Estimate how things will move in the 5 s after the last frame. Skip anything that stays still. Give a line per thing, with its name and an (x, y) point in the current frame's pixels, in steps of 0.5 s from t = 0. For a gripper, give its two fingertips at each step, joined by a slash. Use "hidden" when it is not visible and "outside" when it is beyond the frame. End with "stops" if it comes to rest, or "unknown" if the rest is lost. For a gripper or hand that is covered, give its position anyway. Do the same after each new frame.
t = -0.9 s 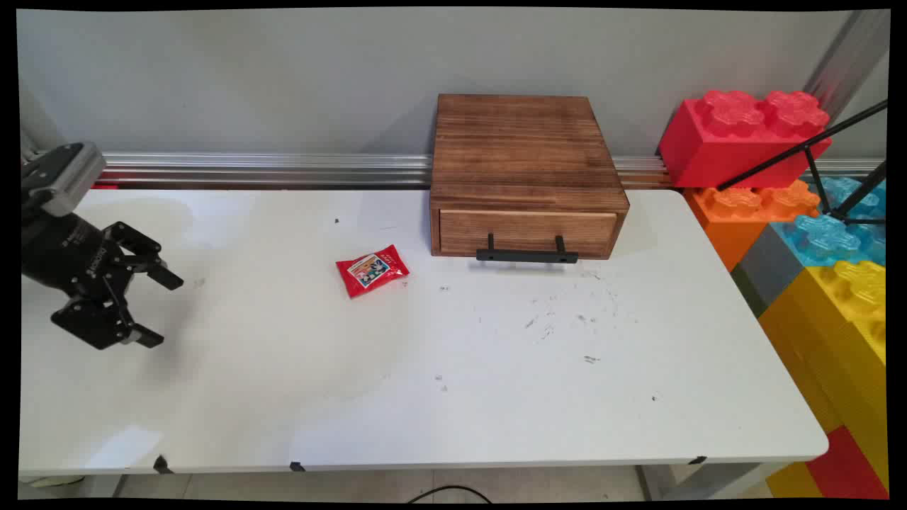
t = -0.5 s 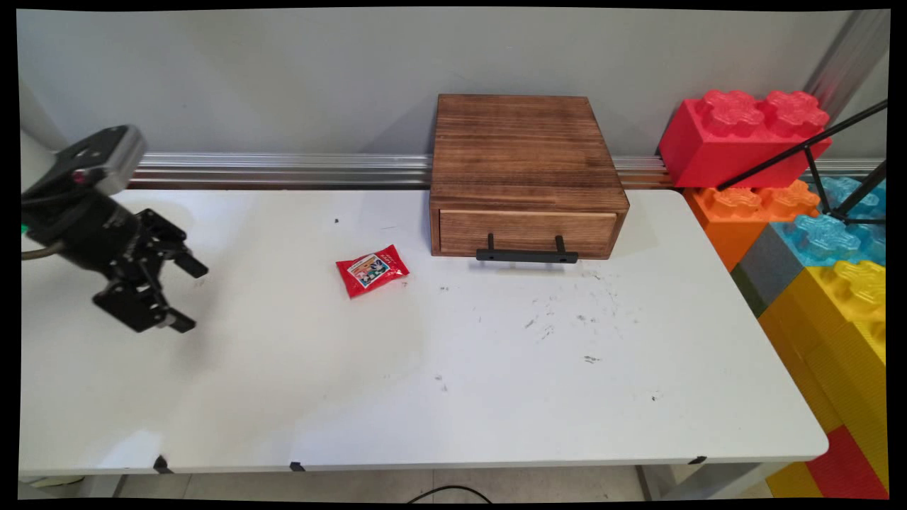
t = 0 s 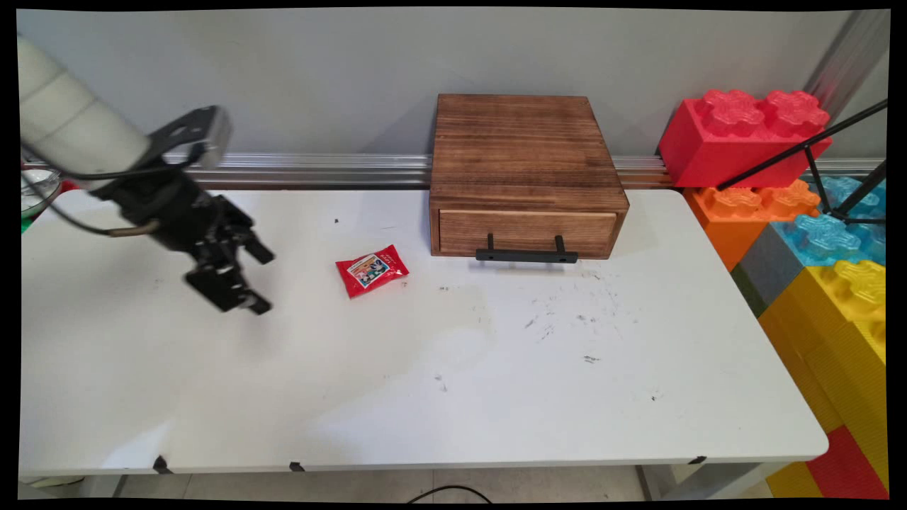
wooden drawer with black handle: (522, 188) (522, 188) (522, 188) (522, 188) (522, 188) (522, 188) (522, 188) (522, 188) (522, 188) (522, 196) (525, 211)
robot gripper: (268, 309)/(272, 258) (358, 290)/(349, 245) (439, 268)/(422, 229) (490, 254)/(476, 215) (518, 262)/(508, 220) (525, 273)/(516, 230) (529, 285)/(522, 241) (527, 293)/(522, 249) (530, 299)/(523, 256) (534, 315)/(526, 268) (539, 341)/(530, 290)

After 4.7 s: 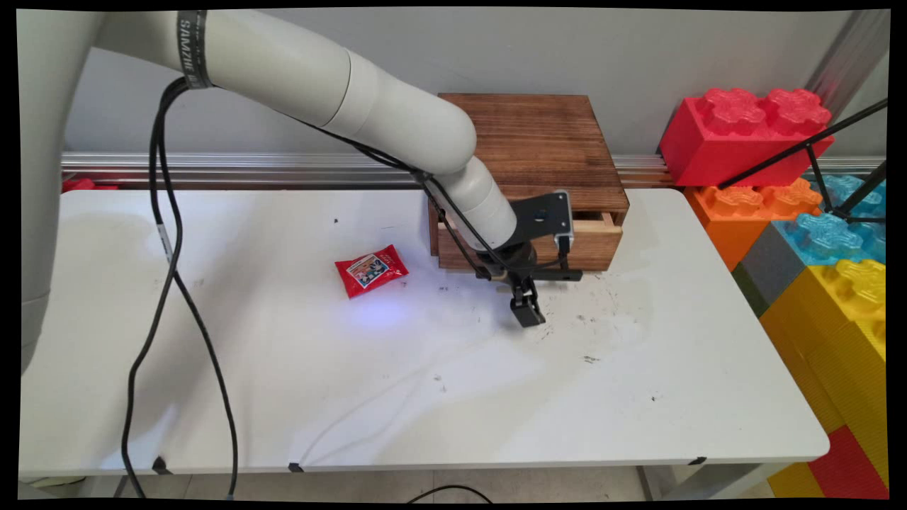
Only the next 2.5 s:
wooden drawer with black handle: (523, 200) (526, 220) (530, 240) (534, 261) (537, 281) (539, 293)
orange and green snack packet: hidden (526, 213) (527, 225) (529, 245) (532, 264) (534, 275)
flat blue box: hidden (526, 249) (528, 265) (531, 288) (534, 310) (536, 323)
robot gripper: (536, 323)/(527, 275) (542, 356)/(533, 304) (549, 391)/(538, 334) (555, 427)/(544, 367) (558, 462)/(547, 397) (558, 484)/(547, 417)

